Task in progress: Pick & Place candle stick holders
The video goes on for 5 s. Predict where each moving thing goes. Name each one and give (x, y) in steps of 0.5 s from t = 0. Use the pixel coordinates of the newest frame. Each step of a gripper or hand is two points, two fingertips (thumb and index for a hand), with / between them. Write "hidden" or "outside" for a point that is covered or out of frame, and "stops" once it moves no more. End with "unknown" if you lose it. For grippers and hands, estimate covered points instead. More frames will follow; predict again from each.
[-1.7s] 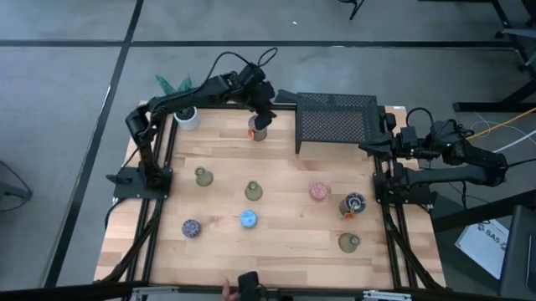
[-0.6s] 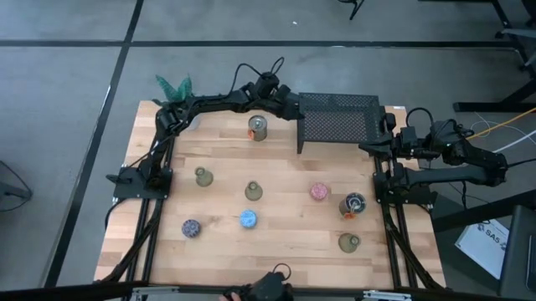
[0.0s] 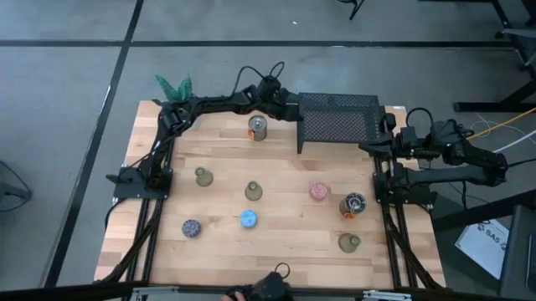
black metal mesh shelf: (339, 120) (339, 120) (337, 119) (332, 119) (328, 121) (326, 124) (324, 126) (322, 128) stops
human hand: (226, 298)/(239, 292) (226, 296)/(238, 291) (220, 294)/(233, 288) (210, 292)/(225, 283) (207, 293)/(223, 284) (209, 294)/(224, 287) (208, 296)/(222, 289) (208, 298)/(221, 292) outside outside outside
robot's left gripper: (298, 119)/(304, 120) (303, 118)/(307, 119) (300, 118)/(301, 118) (293, 120)/(294, 119) (288, 120)/(289, 120) (288, 127)/(289, 127) (284, 130)/(286, 130) (283, 131)/(285, 131) (282, 136)/(284, 136) stops

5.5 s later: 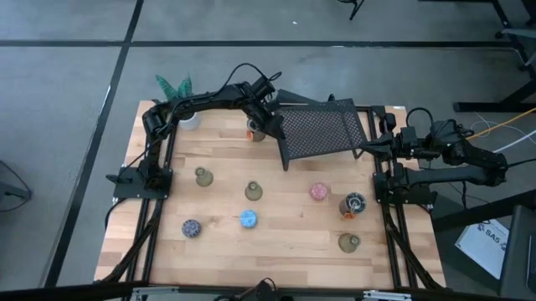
robot's left gripper: (278, 138)/(284, 139) (287, 125)/(290, 129) (292, 130)/(292, 130) (290, 127)/(290, 127) (287, 113)/(287, 113) (281, 98)/(281, 98) (283, 104)/(283, 104) stops
robot's right gripper: (359, 146)/(359, 146) (359, 146)/(359, 146) (359, 146)/(359, 146) (359, 146)/(359, 146) (360, 145)/(360, 144) (365, 131)/(365, 131) (373, 109)/(373, 109) (375, 121)/(375, 121) (353, 123)/(353, 123) (352, 114)/(352, 114) (360, 107)/(360, 107)

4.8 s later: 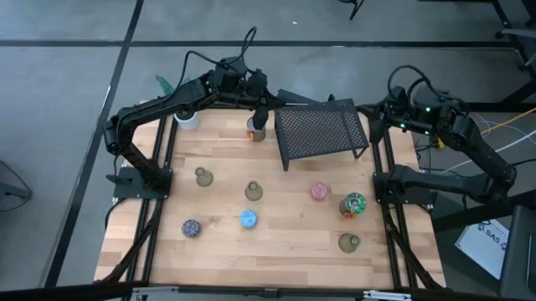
black metal mesh shelf: (321, 130) (321, 130) (321, 130) (321, 130) (321, 130) (321, 130) (321, 130) (319, 130) (312, 130) (308, 132) (305, 134)
robot's right gripper: (357, 107)/(357, 107) (362, 104)/(362, 104) (369, 115)/(369, 115) (370, 127)/(370, 127) (369, 136)/(369, 136) (371, 135)/(371, 135) (370, 138)/(370, 138) (364, 138)/(364, 138) (358, 138)/(358, 138) (352, 145)/(352, 145) (351, 150)/(351, 150)

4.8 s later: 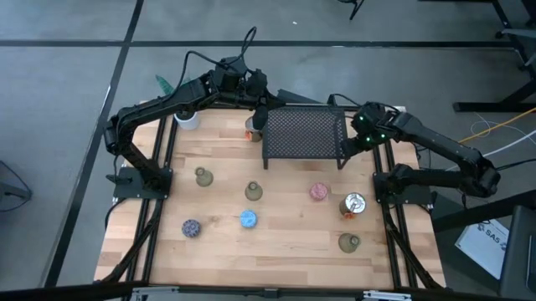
human hand: outside outside outside outside outside (194, 299)/(190, 293) (202, 295)/(200, 284) (211, 291)/(210, 276) (216, 292)/(215, 278) (221, 292)/(221, 277) (223, 291)/(223, 276)
robot's left gripper: (285, 104)/(285, 104) (281, 101)/(281, 101) (263, 109)/(263, 109) (248, 105)/(251, 110) (244, 98)/(252, 112) (241, 96)/(251, 114) (243, 110)/(251, 127) (246, 112)/(250, 129) (249, 117)/(256, 133) (251, 118)/(257, 135) (253, 119)/(259, 135)
robot's right gripper: (349, 150)/(349, 150) (355, 147)/(355, 147) (352, 126)/(352, 126) stops

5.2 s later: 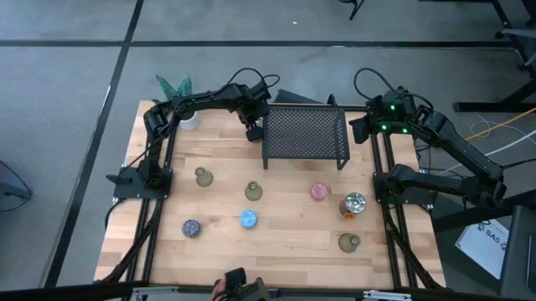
smoky glass candle holder with orange tag: (255, 130) (255, 130) (249, 128) (242, 121) (249, 109) (261, 104) (271, 106) (275, 112) stops
human hand: (224, 291)/(224, 276) (222, 291)/(222, 276) (212, 293)/(212, 280) (195, 297)/(194, 287) outside outside (225, 299)/(222, 294) (234, 298)/(231, 291) (235, 297)/(233, 286) (222, 298)/(219, 287) (210, 299)/(206, 288)
robot's left gripper: (253, 119)/(259, 135) (254, 120)/(258, 135) (246, 118)/(252, 133) (235, 109)/(243, 124) (241, 95)/(250, 111) (255, 90)/(262, 107) (266, 96)/(273, 112) (270, 102)/(276, 117) (273, 101)/(279, 118) (271, 96)/(278, 114) (254, 93)/(260, 108)

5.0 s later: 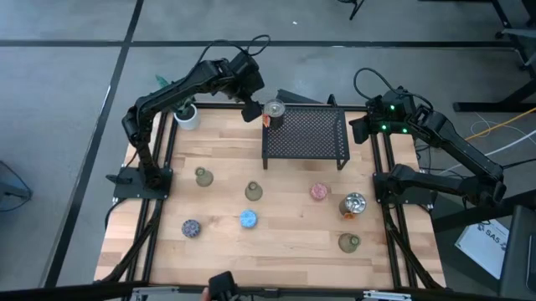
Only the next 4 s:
robot's left gripper: (254, 93)/(260, 108) (253, 99)/(256, 105) (255, 102)/(255, 102) (257, 105)/(257, 105) (265, 116)/(265, 116) (268, 115)/(268, 115) (272, 126)/(272, 126) (273, 122)/(273, 122) (273, 122)/(273, 122)

